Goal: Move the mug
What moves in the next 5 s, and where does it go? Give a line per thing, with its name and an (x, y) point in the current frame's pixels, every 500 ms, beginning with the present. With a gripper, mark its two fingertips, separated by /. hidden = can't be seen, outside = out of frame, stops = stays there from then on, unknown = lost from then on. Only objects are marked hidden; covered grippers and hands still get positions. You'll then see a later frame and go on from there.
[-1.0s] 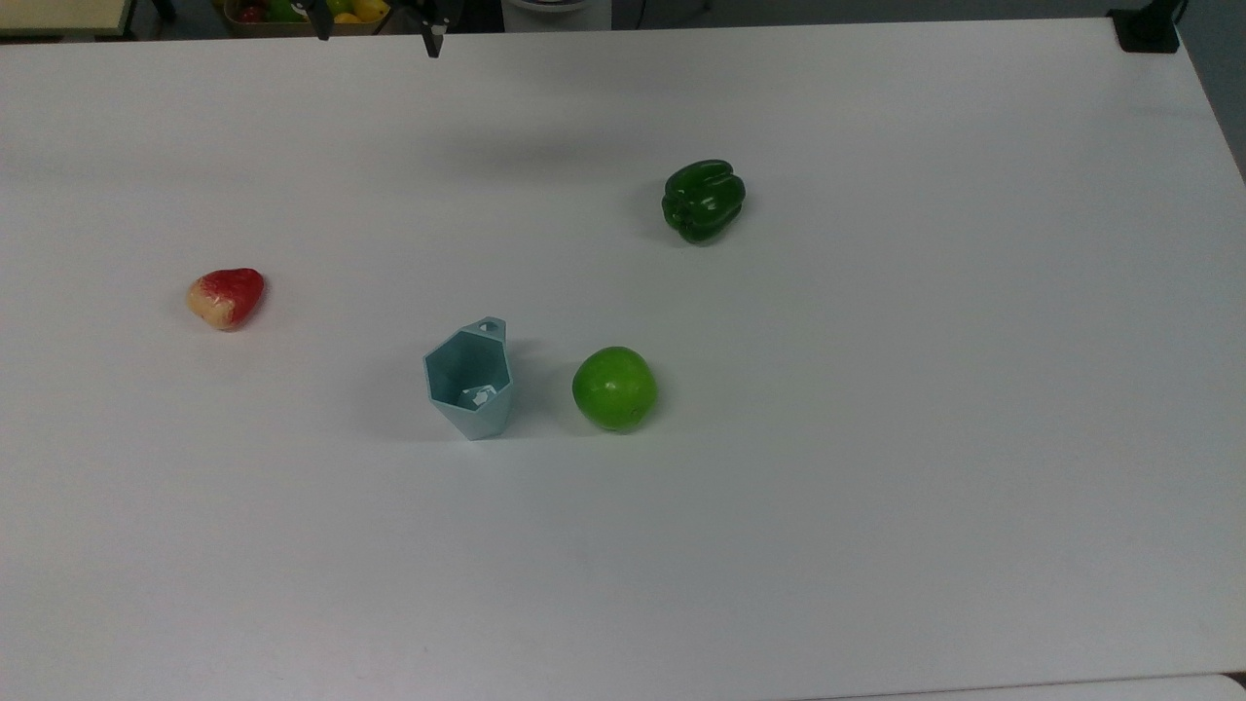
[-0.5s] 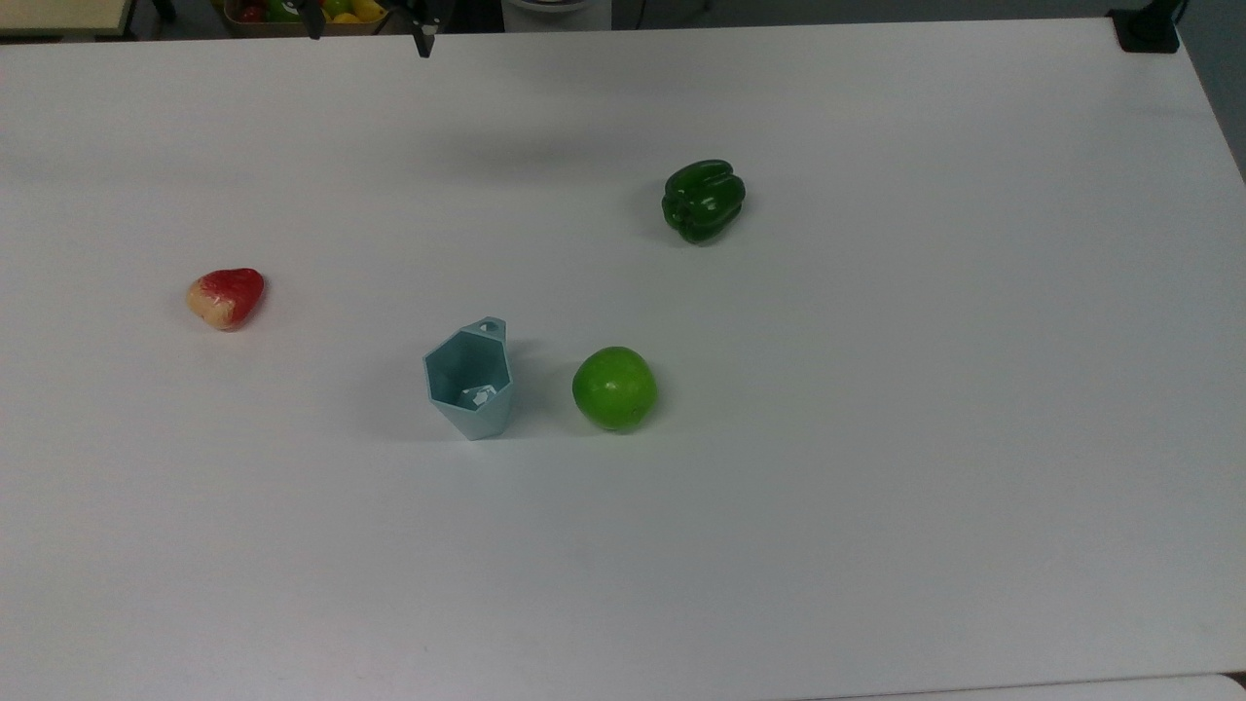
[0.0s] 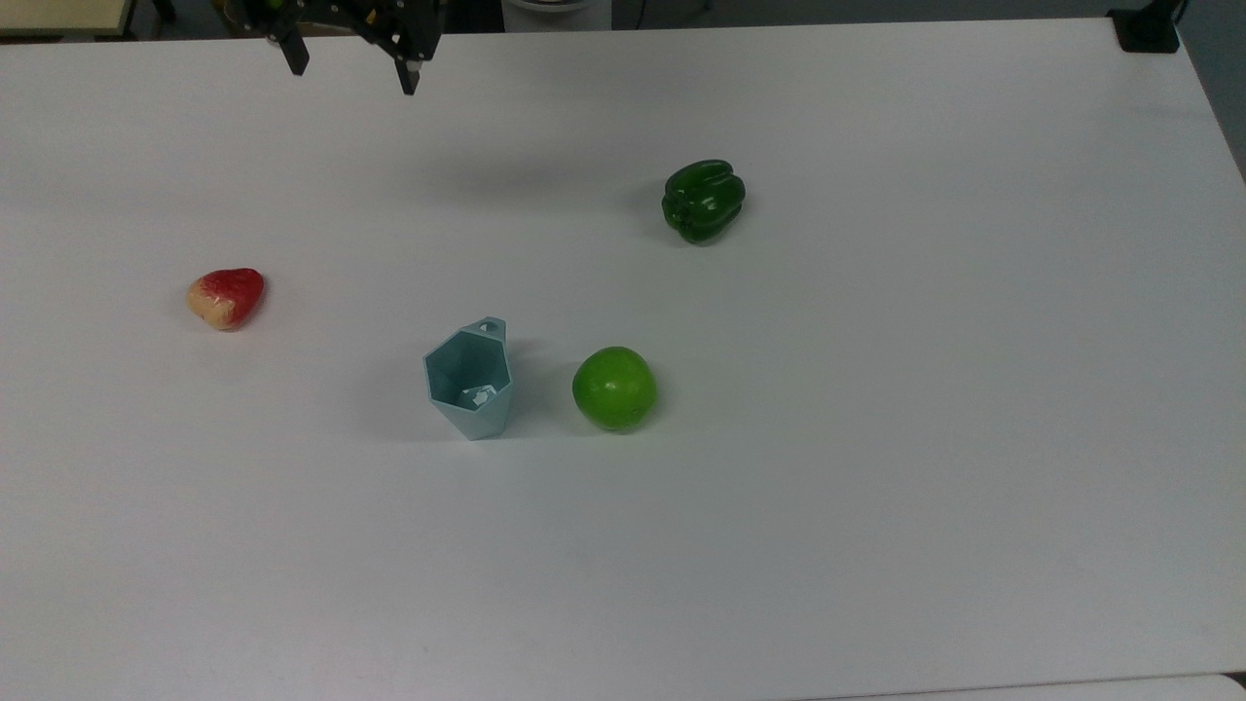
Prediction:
teal hexagonal mug: (471, 380) (471, 380) (471, 380) (471, 380) (471, 380) (469, 381) (458, 377) (447, 346) (460, 273) (493, 211) (512, 216)
gripper: (308, 75)/(407, 91) (347, 162)/(443, 170) (398, 225)/(489, 235) (430, 270)/(509, 294) (440, 304)/(512, 327) (472, 335)/(513, 348) (482, 340)/(504, 347) (474, 327)/(494, 333) (472, 203)/(494, 208) (507, 155)/(527, 159) (523, 179)/(543, 183)

